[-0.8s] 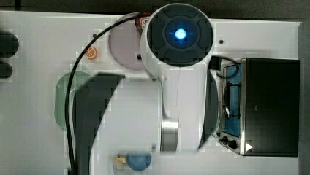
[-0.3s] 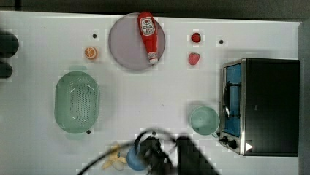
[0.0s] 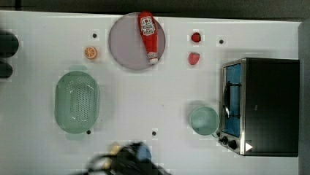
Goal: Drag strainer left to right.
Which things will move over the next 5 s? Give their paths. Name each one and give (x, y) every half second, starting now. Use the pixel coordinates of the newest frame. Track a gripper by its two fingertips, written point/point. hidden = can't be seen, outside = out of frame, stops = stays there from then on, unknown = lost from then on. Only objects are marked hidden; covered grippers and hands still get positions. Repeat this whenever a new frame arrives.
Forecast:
green oval strainer: (77, 102) (77, 102) (77, 102) (77, 102) (77, 102) (84, 103) (94, 105) (103, 106) (115, 105) (128, 105) (149, 104)
gripper: outside/(133, 153) (92, 132)/(69, 112) (67, 131)/(55, 110) (73, 121)/(68, 100) (83, 117)/(81, 97) (92, 115)/(90, 96) (104, 116)/(105, 96) (115, 115)/(116, 95) (130, 116)/(132, 97) (141, 115)/(142, 96) (161, 112)/(162, 93)

